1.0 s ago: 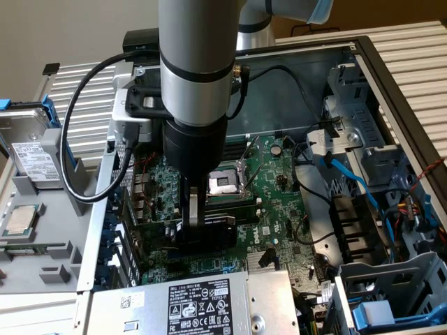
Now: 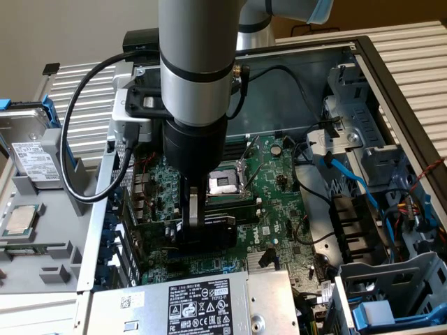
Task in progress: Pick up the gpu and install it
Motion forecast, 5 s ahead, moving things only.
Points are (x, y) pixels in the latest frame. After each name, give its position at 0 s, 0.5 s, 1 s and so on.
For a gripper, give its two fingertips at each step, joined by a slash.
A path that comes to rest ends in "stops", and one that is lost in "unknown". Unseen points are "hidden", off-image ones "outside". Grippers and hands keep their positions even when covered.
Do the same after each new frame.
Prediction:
robot gripper: (194, 239)/(194, 228) (194, 241)/(194, 226) (194, 243)/(194, 223) (194, 246)/(194, 221) (192, 241)/(193, 215) (191, 235)/(192, 209) (189, 229)/(191, 202) (189, 223)/(190, 199) (189, 219)/(190, 202) (189, 214)/(189, 205) (189, 212)/(189, 207)

